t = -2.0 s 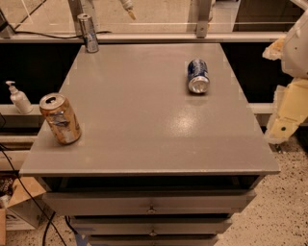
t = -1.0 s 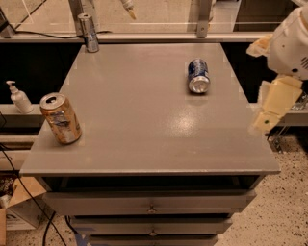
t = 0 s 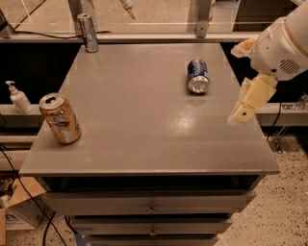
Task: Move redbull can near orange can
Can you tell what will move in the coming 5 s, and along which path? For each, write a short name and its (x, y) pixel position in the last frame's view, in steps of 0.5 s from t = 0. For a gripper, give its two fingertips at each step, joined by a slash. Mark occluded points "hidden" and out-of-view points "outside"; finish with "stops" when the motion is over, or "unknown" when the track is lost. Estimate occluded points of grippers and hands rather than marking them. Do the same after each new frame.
robot gripper: (232, 121)/(232, 52) (203, 105)/(210, 40) (177, 89)/(187, 34) (160, 80)/(172, 32) (157, 79)/(172, 33) (140, 69)/(160, 27) (124, 61)/(147, 24) (122, 60)/(147, 25) (113, 57)/(141, 24) (104, 52)/(134, 21) (97, 49)/(128, 17)

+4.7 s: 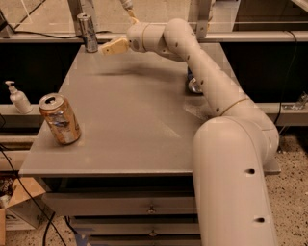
robot gripper: (101, 50)/(132, 20) (96, 49)/(126, 15) (91, 48)/(120, 10) (87, 47)/(115, 8) (84, 46)/(114, 8) (83, 45)/(113, 8) (81, 46)/(113, 9) (80, 47)/(113, 12) (79, 47)/(112, 13) stops

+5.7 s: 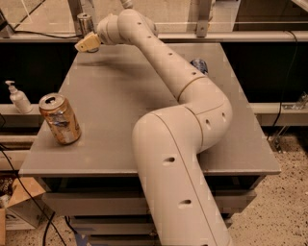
silver Red Bull can: (89, 33) (89, 33) (89, 33) (89, 33) (88, 32) (87, 32) (87, 31) (90, 28) (93, 25) (97, 25) (102, 32)
robot gripper: (76, 47)/(110, 15) (76, 47)/(109, 14) (76, 47)/(109, 12) (76, 45)/(106, 13) (79, 40)/(98, 18) (82, 35)/(92, 23) (81, 34)/(91, 23) (85, 31)/(94, 20) (88, 28)/(98, 18) (92, 28)/(102, 18) (96, 35)/(107, 25)

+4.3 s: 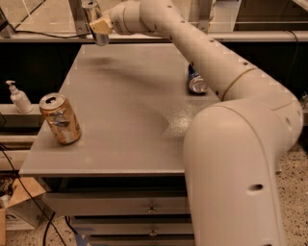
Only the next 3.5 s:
silver Red Bull can: (95, 23) (100, 29) (105, 36) (103, 37) (101, 50) (97, 65) (88, 80) (79, 94)
robot gripper: (90, 25)/(100, 16) (95, 32)/(105, 22) (99, 39)/(110, 29) (97, 41)/(108, 30) (95, 53)/(106, 42) (92, 68)/(102, 57) (84, 83)/(93, 71) (75, 98)/(84, 84)

